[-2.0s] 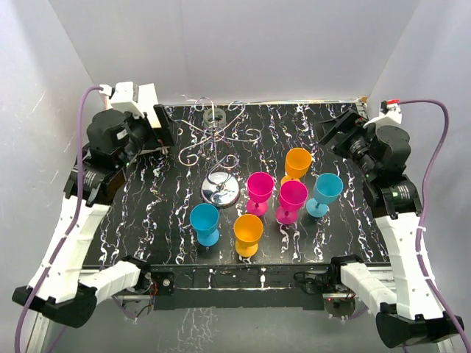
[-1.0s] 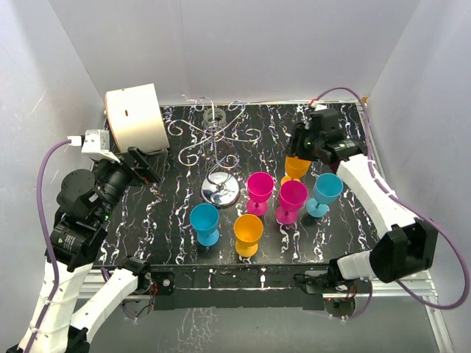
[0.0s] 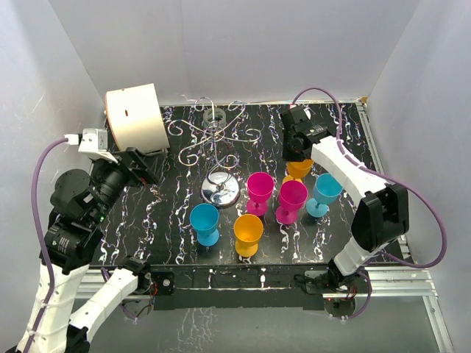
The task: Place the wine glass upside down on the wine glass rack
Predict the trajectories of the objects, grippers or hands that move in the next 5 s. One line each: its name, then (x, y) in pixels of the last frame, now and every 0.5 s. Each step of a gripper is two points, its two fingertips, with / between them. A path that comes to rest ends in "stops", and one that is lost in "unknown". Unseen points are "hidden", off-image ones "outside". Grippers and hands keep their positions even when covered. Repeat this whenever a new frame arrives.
orange plastic wine glass: (298, 167) (300, 161) (310, 112) (298, 92) (289, 77) (277, 72) (267, 72) (261, 73) (261, 76) (226, 67) (189, 58)
robot's left gripper: (137, 150)/(165, 151) (133, 134)/(162, 135) (158, 111)/(183, 126) (185, 104)/(198, 112) (198, 95)/(199, 87) (231, 87)/(233, 73) (236, 76)/(236, 63) (240, 59)/(240, 56) (239, 57)/(239, 57) (219, 37)/(220, 37) (177, 34)/(179, 34)
robot's right gripper: (287, 159)/(291, 159) (291, 153)/(293, 153) (308, 111)/(310, 111) (303, 97)/(305, 97) (296, 83)/(297, 82) (290, 76)/(291, 76) (282, 76)/(282, 76) (276, 82)/(276, 82) (273, 91)/(274, 89) (281, 96)/(289, 92) (253, 74)/(263, 75)

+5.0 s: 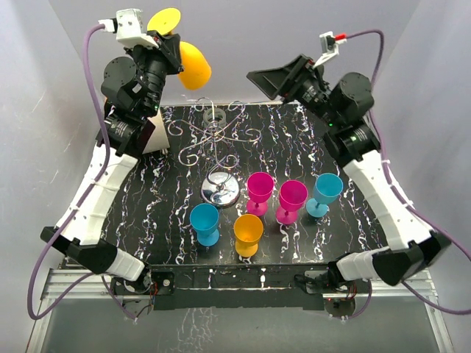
orange plastic wine glass: (186, 57) (166, 84) (145, 111) (153, 129) (155, 135) (156, 140) (158, 143) (160, 147) (156, 150) (157, 152) (166, 154)
robot's left gripper: (174, 35)/(176, 35) (154, 66)/(157, 66) (139, 92)/(142, 93) (152, 109)/(154, 110) (151, 115)/(155, 117) (138, 139)/(159, 140) (147, 143)/(160, 131) (149, 135)/(154, 129) (150, 134)/(151, 132) (151, 134)/(151, 134) (160, 137)/(161, 136)
robot's right gripper: (249, 73)/(259, 74) (194, 68)/(202, 74) (162, 87)/(169, 94) (161, 93)/(165, 99) (160, 100)/(161, 102) (163, 109)/(164, 111) (168, 114)/(168, 115) (170, 117)/(170, 118) (171, 124)/(171, 125) (176, 122)/(180, 130) (210, 123)/(217, 126)

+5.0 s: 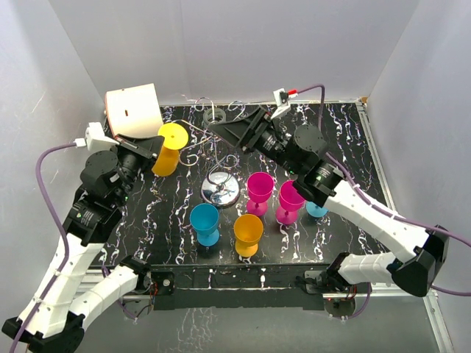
orange plastic wine glass: (167, 154) (180, 146) (174, 138) (170, 141) (168, 146) (174, 149) (179, 150) stops
robot's left gripper: (162, 136)/(162, 136) (174, 126)/(174, 126) (171, 120)/(172, 119) (163, 122)/(163, 121) (165, 128)/(165, 128) (169, 132)/(170, 131) (166, 143)/(172, 135) (152, 147)/(171, 139) (152, 148)/(175, 153) (156, 148)/(179, 157) (156, 145)/(179, 155)
robot's right gripper: (211, 125)/(218, 128) (236, 153)/(243, 145) (233, 158)/(241, 152) (232, 161)/(241, 156) (232, 162)/(240, 157) (234, 162)/(242, 157) (238, 161)/(249, 157) (253, 164)/(270, 163) (262, 172)/(280, 172) (264, 174)/(273, 174) (268, 178)/(274, 178)

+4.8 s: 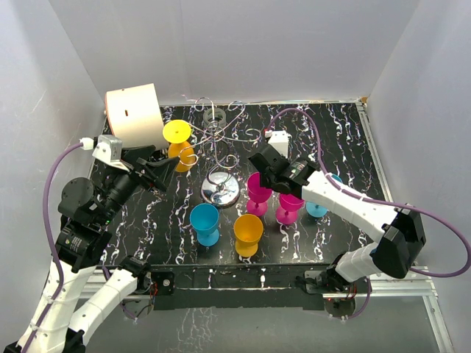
pink plastic wine glass: (259, 191) (257, 188) (273, 170) (302, 155) (323, 133) (309, 113) (291, 106) (275, 107) (265, 107) (248, 106) (219, 124)
robot's left gripper: (156, 146)/(179, 155) (157, 145)/(179, 155) (163, 133)/(185, 145) (208, 113)/(219, 121) (251, 114)/(257, 113) (264, 110)/(265, 100) (266, 101)/(268, 93) (259, 87)/(259, 83) (248, 79)/(248, 78) (232, 78)/(232, 78) (198, 94)/(200, 95)
robot's right gripper: (267, 178)/(275, 177) (270, 178)/(272, 178) (286, 165)/(288, 166) (323, 158)/(325, 159) (346, 143)/(347, 144) (340, 123)/(340, 123) (318, 117)/(318, 117) (299, 121)/(299, 121) (287, 127)/(288, 127) (284, 141)/(293, 142) (282, 155)/(293, 156)

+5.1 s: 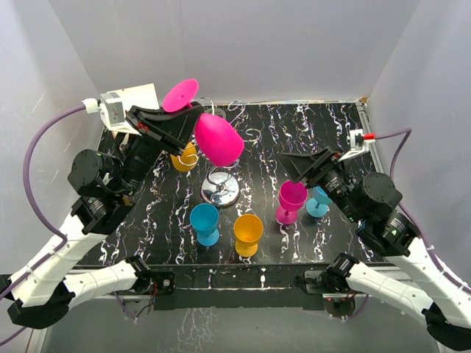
pink plastic wine glass: (211, 130) (188, 162) (176, 165) (160, 169) (160, 178) (163, 182) (162, 182) (165, 182) (171, 177) (178, 173) (179, 174)
robot's left gripper: (200, 103)/(202, 105) (187, 141)/(190, 143) (173, 145)/(176, 147) (157, 149)/(160, 150) (159, 158)/(162, 160) (168, 162)/(171, 164) (167, 159)/(170, 161) (169, 162)/(172, 164) (164, 165)/(171, 169) (139, 179)/(154, 176) (152, 173)/(160, 166)
robot's right gripper: (276, 153)/(288, 154) (245, 143)/(254, 140) (204, 134)/(208, 135) (194, 137)/(196, 137) (177, 146)/(179, 146) (174, 147)/(181, 150) (173, 150)/(182, 152) (170, 155)/(172, 157) (174, 155)/(174, 156) (180, 159)/(181, 159) (180, 160)/(181, 161)

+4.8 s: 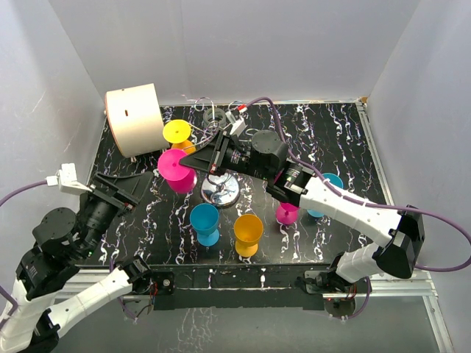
pink plastic wine glass: (180, 174) (177, 174) (177, 179) (178, 181) (188, 178) (199, 169) (193, 164) (182, 166) (182, 173) (185, 178) (189, 177)
robot's left gripper: (142, 180)/(152, 171) (163, 170)/(167, 166) (164, 165)/(164, 165) (168, 164)/(168, 163) (177, 158)/(177, 157) (190, 148)/(190, 147) (186, 144)/(186, 144) (172, 147)/(172, 146) (171, 154)/(171, 154) (177, 159)/(177, 159) (179, 164)/(180, 160)
robot's right gripper: (181, 159)/(181, 160) (179, 161)/(180, 162) (179, 165)/(180, 166) (187, 162)/(194, 165) (222, 154)/(234, 155) (237, 154)/(248, 152) (236, 155)/(247, 154) (236, 156)/(247, 155) (238, 157)/(249, 157) (238, 161)/(249, 161) (240, 161)/(252, 162)

